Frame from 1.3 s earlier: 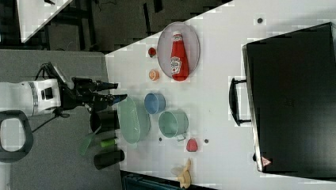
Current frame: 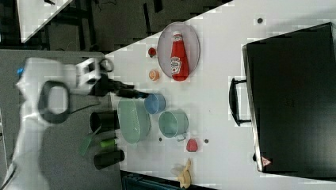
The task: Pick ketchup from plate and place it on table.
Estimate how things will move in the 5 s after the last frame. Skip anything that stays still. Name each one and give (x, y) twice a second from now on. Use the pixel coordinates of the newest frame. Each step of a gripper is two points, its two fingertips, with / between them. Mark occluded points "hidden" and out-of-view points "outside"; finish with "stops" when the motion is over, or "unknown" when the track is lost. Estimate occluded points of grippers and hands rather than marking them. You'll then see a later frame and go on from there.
red ketchup bottle: (179, 58) (179, 58) (179, 56) (178, 55) (172, 55) (154, 55) (144, 58) (162, 72) (180, 86) (194, 97) (200, 103)
black robot gripper: (149, 95)/(134, 87) (172, 82)/(157, 80) (184, 68)/(170, 71) (186, 63)/(174, 66) (184, 63)/(173, 66) (166, 66)/(154, 69) (156, 72)/(144, 75) (173, 88)/(162, 89) (190, 103)/(179, 103) (197, 113)/(185, 110) (186, 113)/(170, 105)

